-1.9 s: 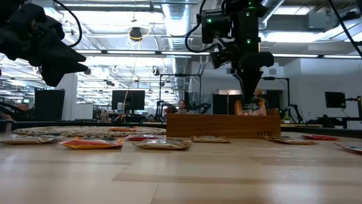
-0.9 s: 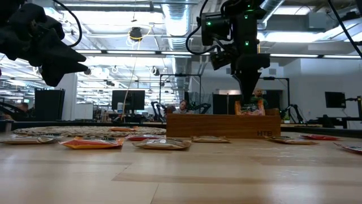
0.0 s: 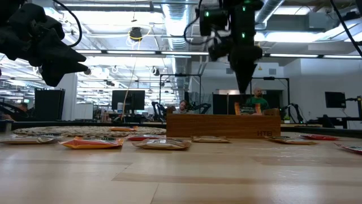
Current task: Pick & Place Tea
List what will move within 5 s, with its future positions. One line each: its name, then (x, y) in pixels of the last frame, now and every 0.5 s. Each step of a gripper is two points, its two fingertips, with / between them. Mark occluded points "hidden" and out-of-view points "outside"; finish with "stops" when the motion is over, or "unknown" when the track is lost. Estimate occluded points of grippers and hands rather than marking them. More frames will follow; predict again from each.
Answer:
robot's left gripper: (87, 69)/(85, 62) (89, 65)/(87, 57) (93, 23)/(88, 11) (98, 24)/(92, 9) (121, 30)/(119, 16) (127, 37)/(126, 24) (120, 77)/(120, 67) (96, 119)/(97, 112) (102, 122)/(103, 118) (96, 132)/(95, 129) (96, 141)/(95, 140)
robot's right gripper: (242, 93)/(241, 92) (241, 54)/(242, 54) (252, 32)/(251, 34) (244, 23)/(243, 27) (255, 30)/(255, 35) (279, 22)/(278, 28) (284, 23)/(283, 30) stops

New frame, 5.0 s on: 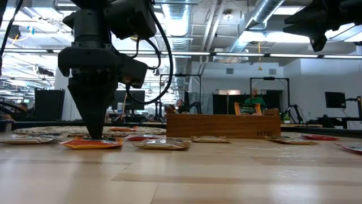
orange tea packet: (92, 143) (93, 142) (99, 137) (119, 134) (119, 104) (175, 41) (189, 29) (187, 32) (187, 33) (190, 33) (191, 32)
tan tea packet: (162, 144) (162, 144) (162, 144) (170, 145) stops
robot's left gripper: (96, 141)/(95, 140) (99, 141)/(98, 141) (99, 141)/(99, 141) (112, 122)/(112, 122) (114, 84)/(114, 84) (171, 23)/(171, 23) (180, 17)/(180, 17) (178, 20)/(178, 20) (178, 20)/(178, 20) (181, 19)/(181, 19) (183, 17)/(183, 17)
robot's right gripper: (284, 24)/(283, 31) (284, 24)/(283, 31) (284, 24)/(283, 31) (284, 24)/(283, 31) (283, 18)/(282, 26) (258, 8)/(256, 16) outside/(214, 10) (200, 3)/(198, 19) (194, 9)/(192, 22) (193, 11)/(192, 18) (192, 16)/(192, 16)

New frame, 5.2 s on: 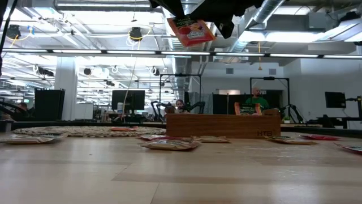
orange tea packet: (191, 31) (193, 42) (231, 66) (245, 88) (250, 99) (249, 106) (250, 118) stops
robot's left gripper: (183, 17)/(183, 17) (183, 21)/(184, 17) (164, 35)/(165, 34) (157, 63)/(159, 62) (153, 60)/(155, 59) (153, 60)/(155, 58) (153, 60)/(155, 58) (151, 68)/(154, 66) (143, 99)/(145, 99) (130, 114)/(131, 116) (128, 116)/(129, 117)
robot's right gripper: (192, 18)/(192, 18) (194, 28)/(194, 28) (229, 52)/(229, 52) (247, 73)/(247, 73) (250, 89)/(250, 89) (250, 89)/(250, 89) (248, 90)/(252, 91) (245, 70)/(248, 72) (258, 39)/(260, 43) (267, 33)/(268, 37) (276, 29)/(277, 34)

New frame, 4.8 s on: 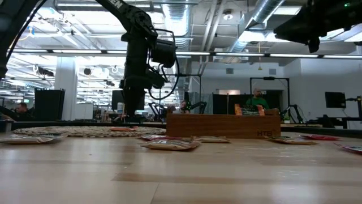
orange tea packet: (124, 129) (124, 129) (125, 129) (127, 128) (129, 127) (130, 125) (132, 128) stops
robot's left gripper: (128, 116)/(129, 117) (126, 123)/(127, 124) (127, 128)/(128, 129) (128, 128)/(128, 128) (128, 128)/(128, 128) (129, 118)/(129, 118) (130, 105)/(130, 105) (136, 98)/(136, 98) (127, 113)/(128, 113) (131, 119)/(134, 119) (127, 129)/(130, 130)

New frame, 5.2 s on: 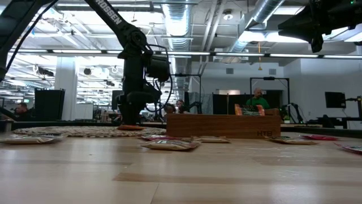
orange tea packet: (131, 128) (142, 109) (153, 90) (169, 67) (206, 28) (201, 31) (198, 32) (199, 33) (200, 34) (201, 36) (205, 43)
robot's left gripper: (127, 131)/(129, 132) (126, 131)/(127, 131) (130, 120)/(130, 120) (176, 65)/(176, 65) (209, 28)/(209, 28) (204, 29)/(204, 29) (201, 32)/(201, 32) (202, 32)/(202, 32) (203, 31)/(203, 31) (204, 31)/(204, 31) (198, 29)/(200, 32)
robot's right gripper: (278, 29)/(278, 34) (278, 29)/(278, 34) (277, 29)/(278, 34) (266, 18)/(266, 25) (231, 21)/(232, 33) (210, 21)/(213, 34) (204, 24)/(207, 36) (205, 26)/(206, 35) (205, 29)/(206, 32) (206, 31)/(206, 31) (207, 35)/(207, 35)

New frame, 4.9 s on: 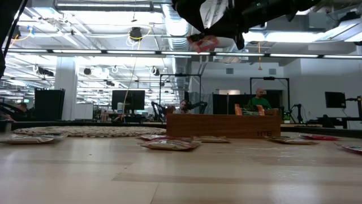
orange tea packet: (203, 42) (214, 47) (234, 63) (248, 85) (248, 101) (247, 103) (252, 118) stops
robot's left gripper: (202, 29)/(203, 31) (173, 47)/(174, 50) (161, 72)/(164, 74) (157, 81)/(161, 83) (158, 81)/(161, 83) (158, 81)/(161, 83) (158, 81)/(161, 83) (160, 80)/(163, 82) (166, 81)/(170, 82) (158, 88)/(162, 88) (163, 88)/(168, 87)
robot's right gripper: (206, 34)/(206, 34) (210, 34)/(210, 34) (238, 53)/(238, 53) (252, 77)/(252, 77) (248, 91)/(248, 91) (247, 93)/(247, 93) (245, 91)/(249, 95) (238, 57)/(242, 61) (235, 62)/(238, 64) (225, 80)/(227, 80) (227, 85)/(228, 85)

